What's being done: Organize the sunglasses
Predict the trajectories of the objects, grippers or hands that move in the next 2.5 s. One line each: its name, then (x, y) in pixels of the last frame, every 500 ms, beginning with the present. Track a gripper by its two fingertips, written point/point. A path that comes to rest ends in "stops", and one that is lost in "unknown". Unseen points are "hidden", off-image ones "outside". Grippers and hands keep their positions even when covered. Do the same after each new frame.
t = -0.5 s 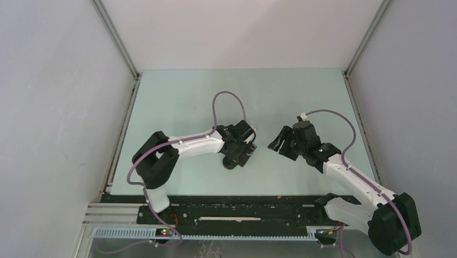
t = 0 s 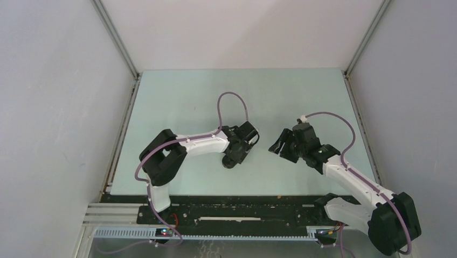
robot's left gripper: (230, 154)/(239, 160) (226, 148)/(243, 158) (233, 147)/(238, 148) (237, 152)/(241, 154) (218, 127)/(228, 129) (187, 135)/(197, 134)
robot's right gripper: (270, 149)/(280, 154) (271, 149)/(281, 154) (271, 149)/(280, 154) (271, 148)/(281, 153) (282, 133)/(295, 138) (300, 126)/(315, 133)

